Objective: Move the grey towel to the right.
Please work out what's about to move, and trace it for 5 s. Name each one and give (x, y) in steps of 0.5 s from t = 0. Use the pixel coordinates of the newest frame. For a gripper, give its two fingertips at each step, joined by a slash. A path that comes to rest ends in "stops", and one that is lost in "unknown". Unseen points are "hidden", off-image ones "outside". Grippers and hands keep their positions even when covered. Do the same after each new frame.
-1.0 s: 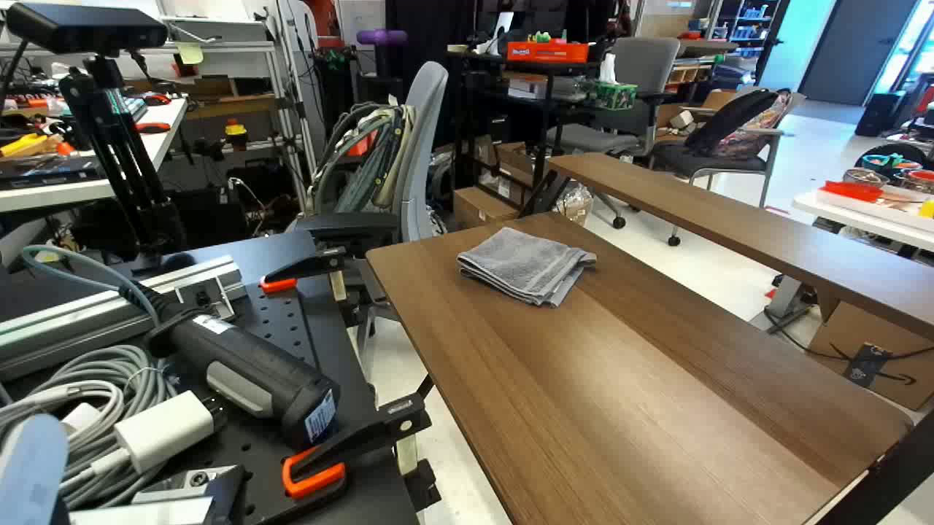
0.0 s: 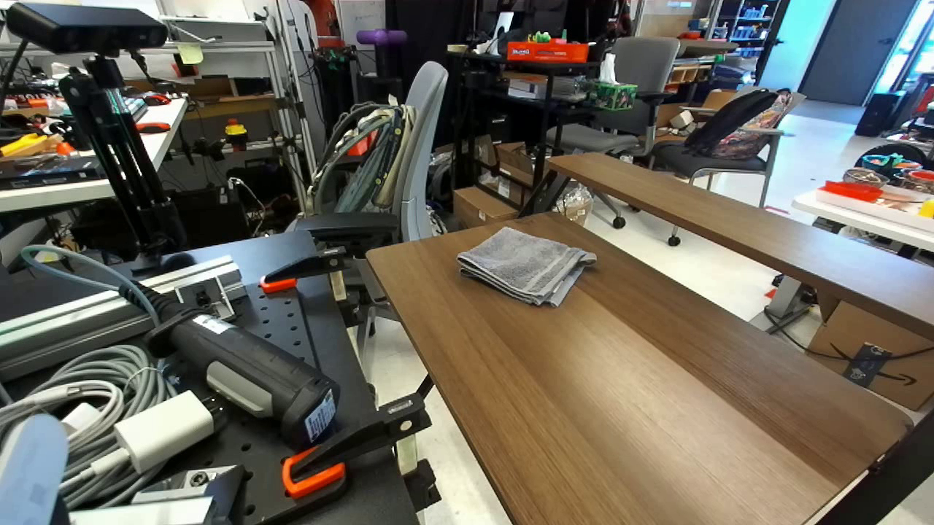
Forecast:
folded grey towel: (527, 265) (527, 265) (527, 265) (527, 265) (527, 265) (527, 265) (527, 265) (527, 265) (537, 271) (551, 279) (566, 287)
gripper: outside outside outside (438, 57)/(403, 54) (470, 114)/(435, 101) (499, 182)/(468, 163) (523, 225)/(494, 203) (541, 246)/(514, 223) (549, 263)/(524, 240) (563, 273)/(537, 251) (590, 292)/(561, 269)

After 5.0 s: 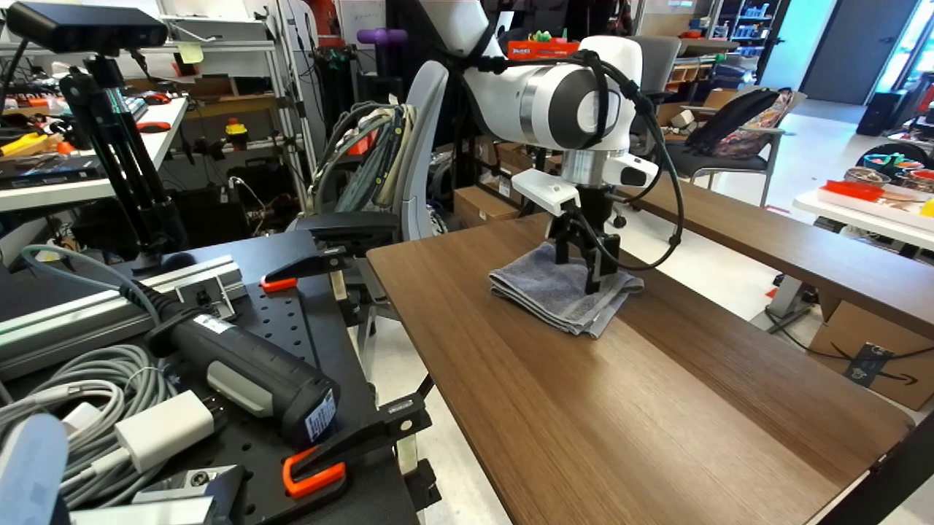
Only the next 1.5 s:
folded grey towel: (566, 287) (591, 310) (616, 332) (639, 353)
gripper: (590, 292)/(561, 269) (623, 318)/(591, 292) (668, 358)/(633, 322) (677, 324)/(640, 290)

